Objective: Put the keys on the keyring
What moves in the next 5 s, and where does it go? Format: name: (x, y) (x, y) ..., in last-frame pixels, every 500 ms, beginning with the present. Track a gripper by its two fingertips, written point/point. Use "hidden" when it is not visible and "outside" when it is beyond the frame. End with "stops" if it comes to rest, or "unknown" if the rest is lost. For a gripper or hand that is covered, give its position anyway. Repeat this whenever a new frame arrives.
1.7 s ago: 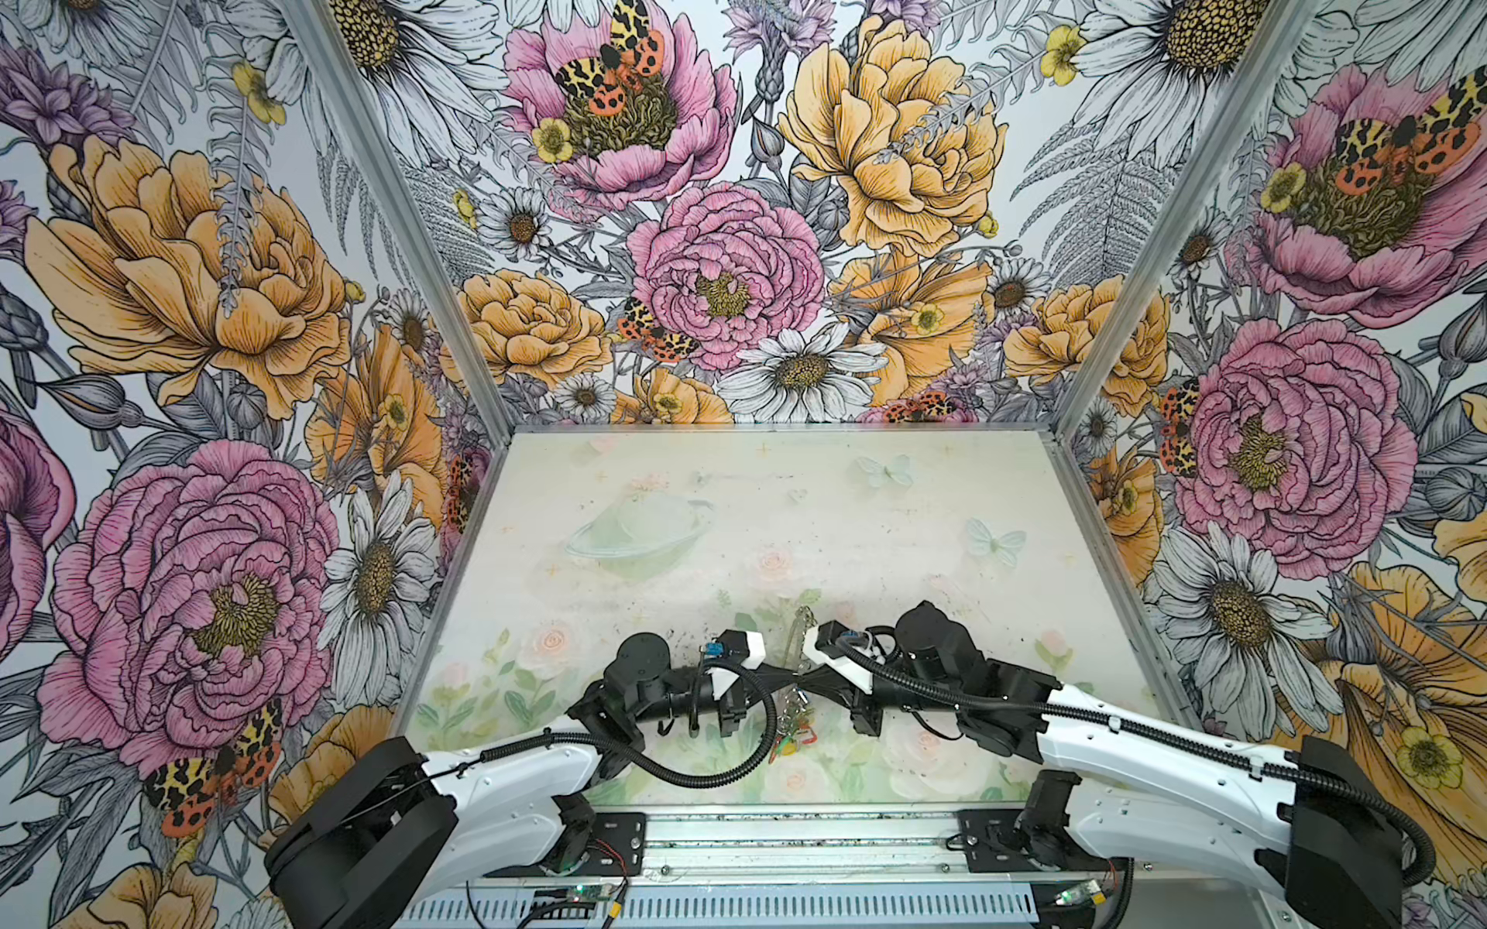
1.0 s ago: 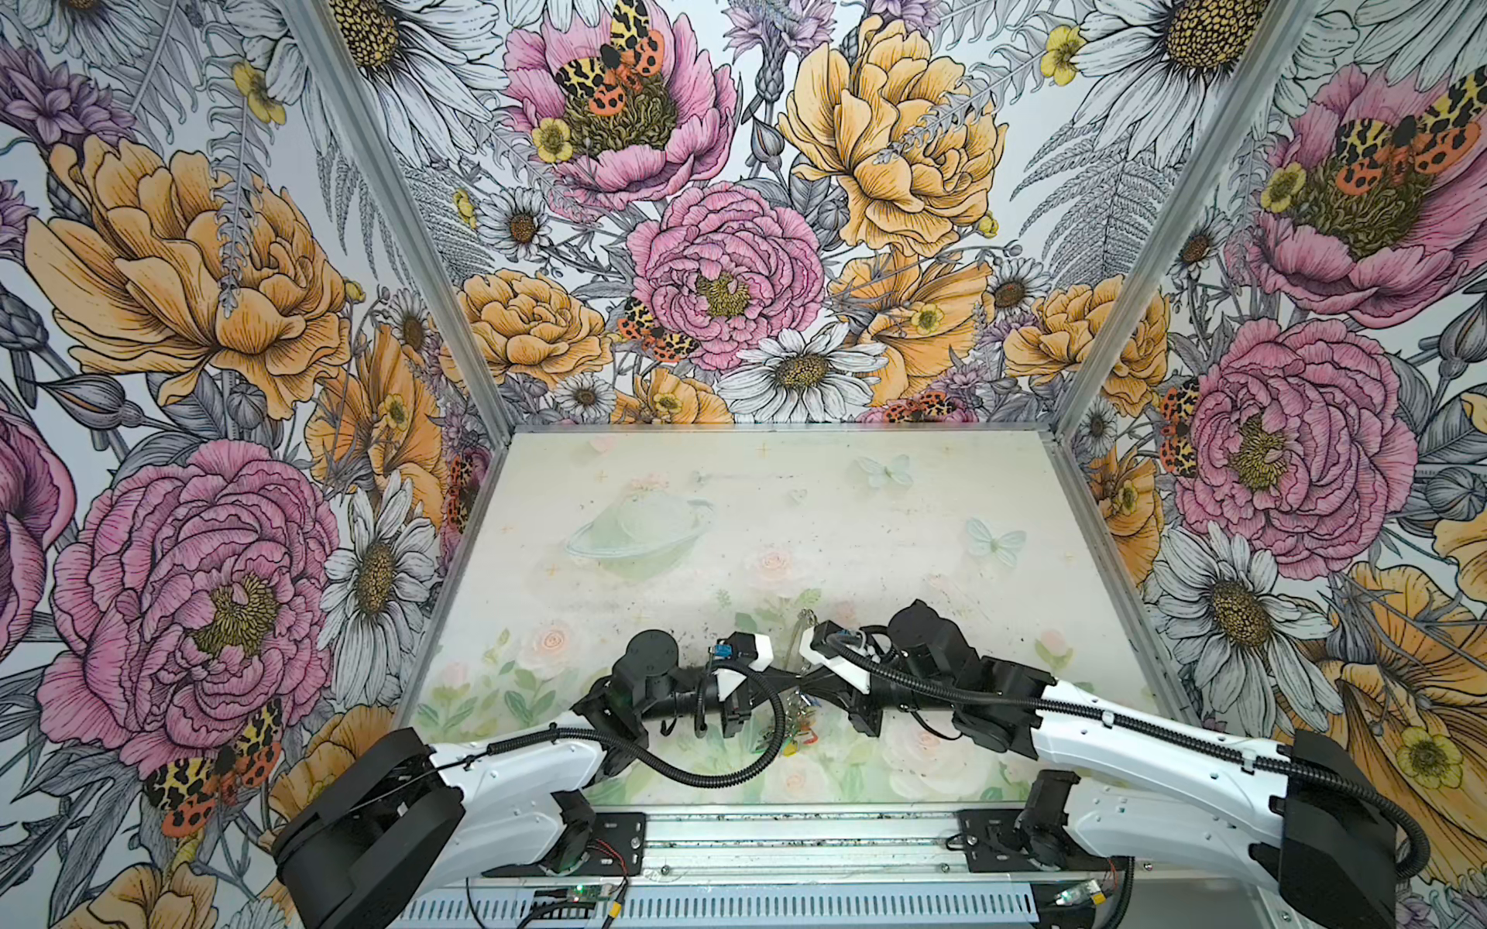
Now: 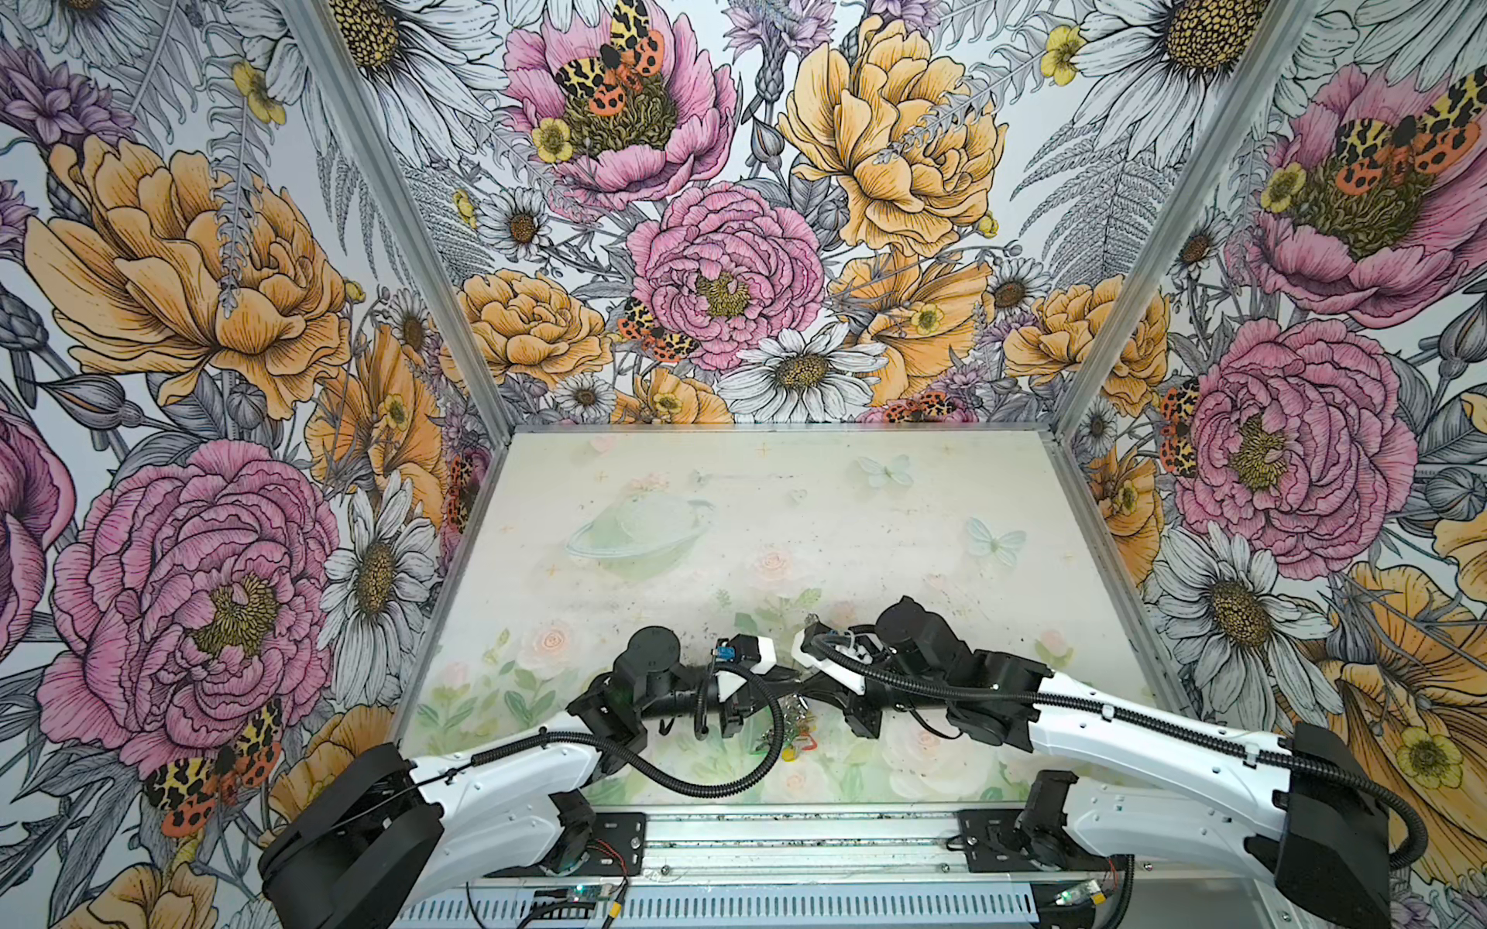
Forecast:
large metal keyring with colored keys: (799, 687) (797, 692) (799, 690) (790, 674) (785, 657) (785, 646) (785, 641) (788, 650) (792, 660) (792, 667) (794, 674)
robot's left gripper: (798, 677)/(800, 687) (804, 682)/(804, 686) (804, 685)/(804, 685) (792, 673)/(792, 673) (792, 662)/(792, 662) (795, 655)/(795, 655) (796, 648)/(796, 648) (791, 640)/(791, 640) (792, 660)/(792, 660) (795, 668)/(795, 668) (796, 671)/(796, 671)
robot's right gripper: (802, 688)/(802, 688) (806, 690)/(806, 690) (809, 687)/(809, 686) (801, 673)/(803, 667) (798, 674)/(800, 667) (792, 665)/(794, 661) (790, 662)/(792, 657) (803, 662)/(806, 653) (803, 673)/(805, 663) (796, 675)/(798, 667) (797, 677)/(797, 676)

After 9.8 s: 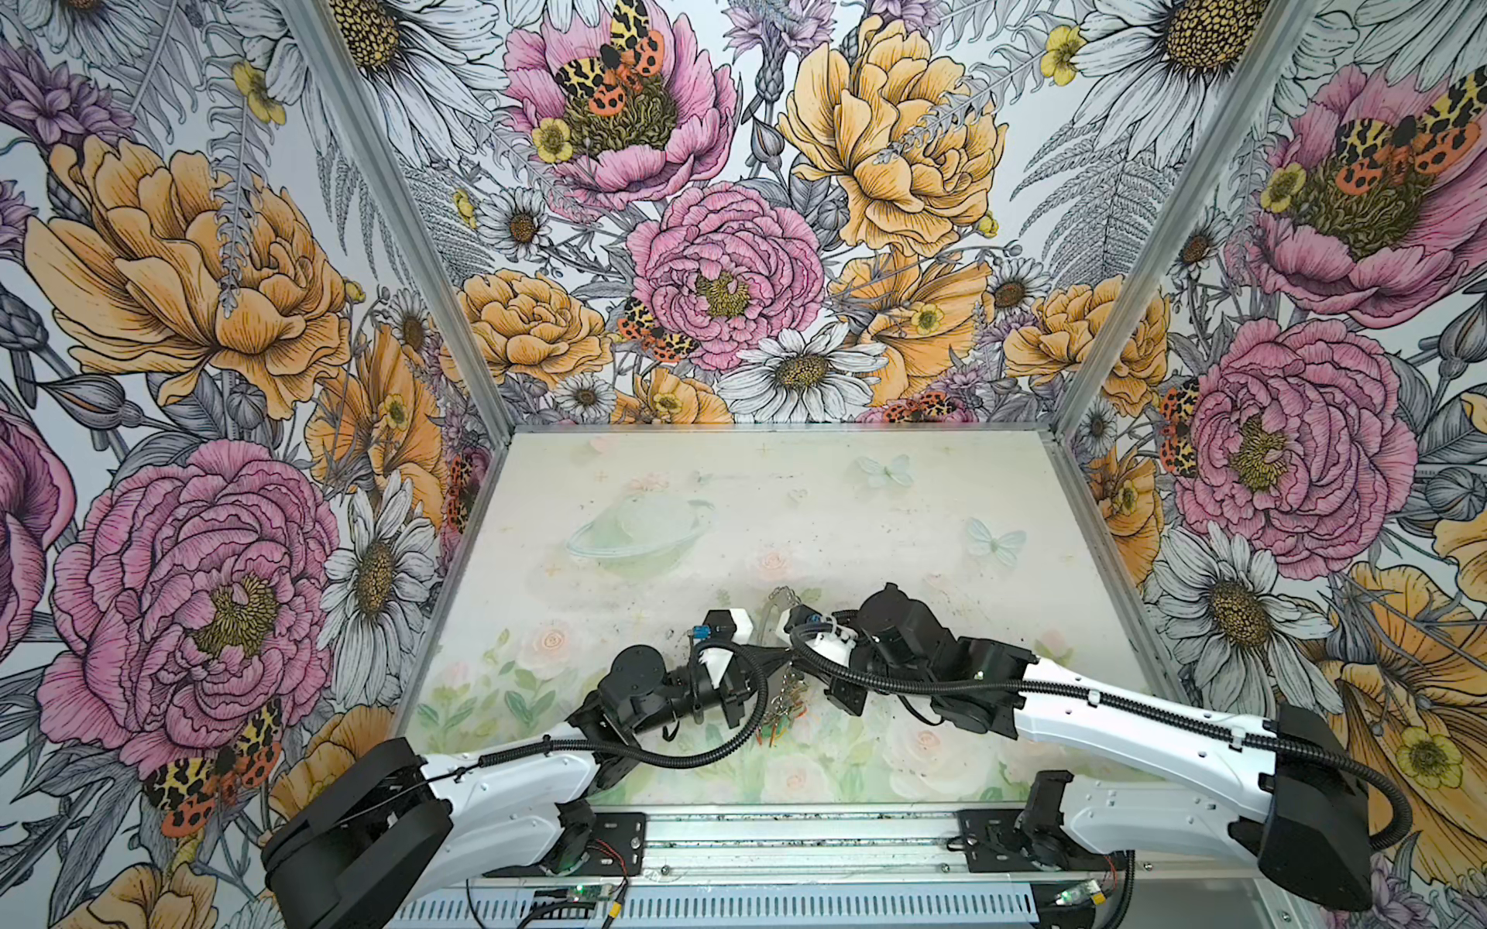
large metal keyring with colored keys: (781, 655) (784, 655) (789, 655) (793, 669) (795, 681) (797, 691) (796, 696) (792, 698) (793, 691) (795, 678) (796, 672)
robot's left gripper: (791, 652)/(791, 652) (788, 646)/(788, 646) (789, 645)/(789, 645) (796, 668)/(796, 668) (800, 676)/(800, 676) (807, 679)/(807, 680) (801, 674)/(805, 690) (802, 687)/(802, 689) (801, 678)/(801, 678) (795, 670)/(795, 670) (796, 662)/(796, 662)
robot's right gripper: (791, 665)/(793, 658) (790, 666)/(795, 651) (810, 652)/(814, 643) (804, 670)/(806, 663) (801, 683)/(803, 675) (808, 686)/(808, 686) (806, 684)/(806, 684) (807, 690)/(807, 690) (807, 686)/(809, 679) (803, 674)/(805, 670) (795, 674)/(796, 671)

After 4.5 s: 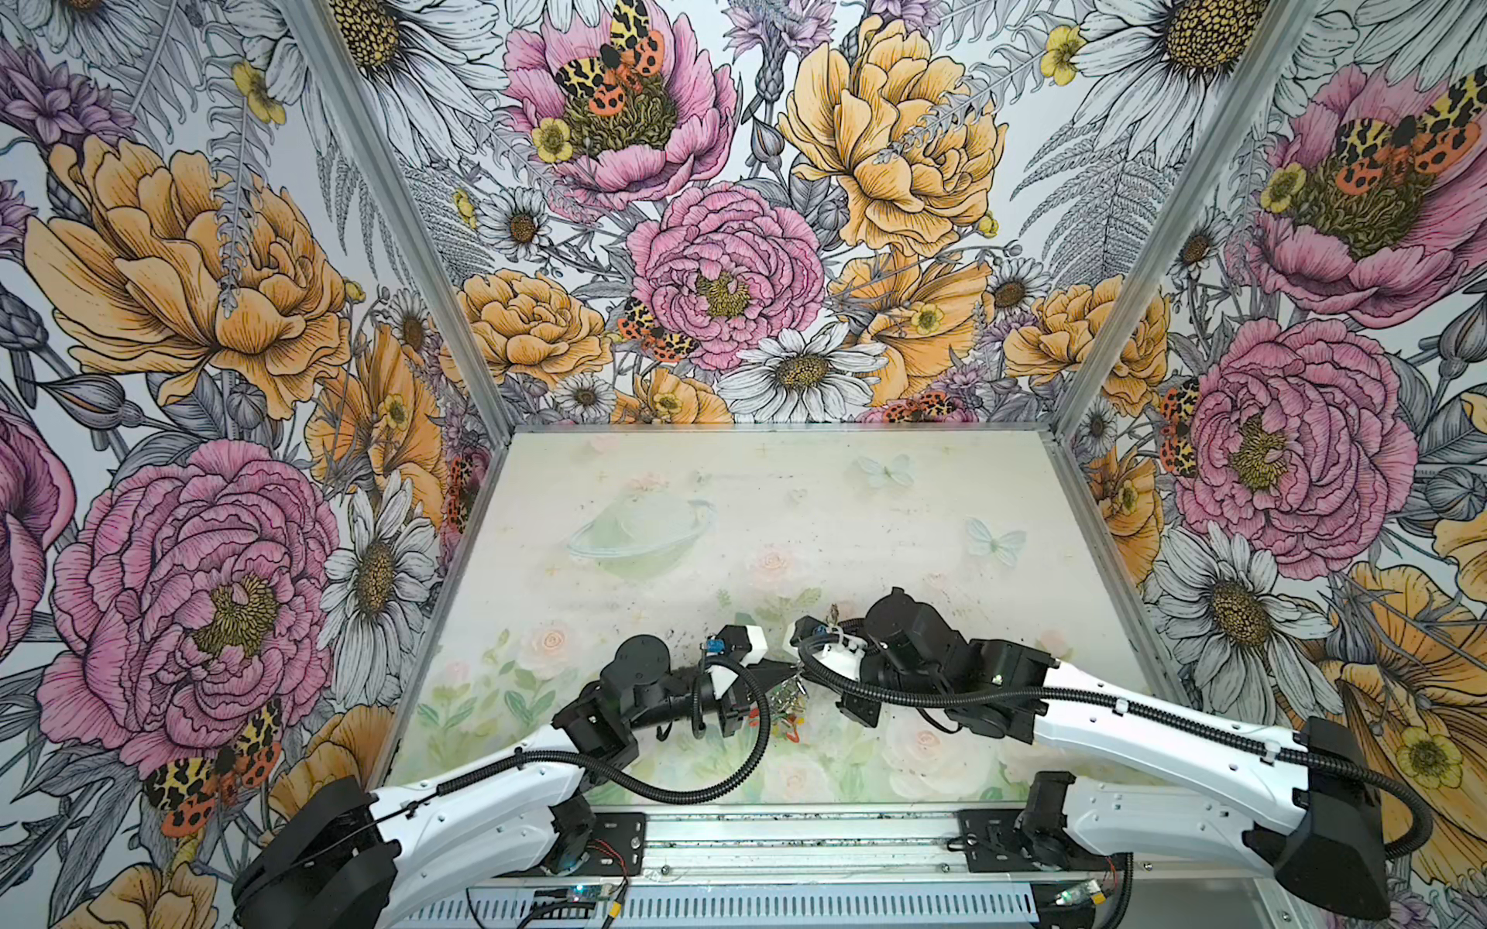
large metal keyring with colored keys: (795, 678) (796, 672) (797, 665) (797, 666) (799, 668) (796, 663) (797, 658) (814, 613) (847, 566) (860, 594) (857, 604)
robot's left gripper: (795, 670)/(795, 670) (796, 662)/(796, 662) (791, 657)/(791, 657) (787, 667)/(787, 667) (784, 677)/(784, 677) (779, 668)/(779, 668) (768, 642)/(768, 642) (748, 612)/(758, 628) (659, 571)/(704, 588) (632, 571)/(682, 583) (628, 571)/(679, 582)
robot's right gripper: (803, 674)/(805, 670) (795, 674)/(796, 671) (812, 657)/(816, 649) (833, 659)/(844, 640) (818, 655)/(822, 634) (820, 651)/(822, 641) (822, 660)/(822, 648) (823, 629)/(823, 629) (849, 595)/(850, 594) (902, 534)/(902, 534) (856, 571)/(856, 571)

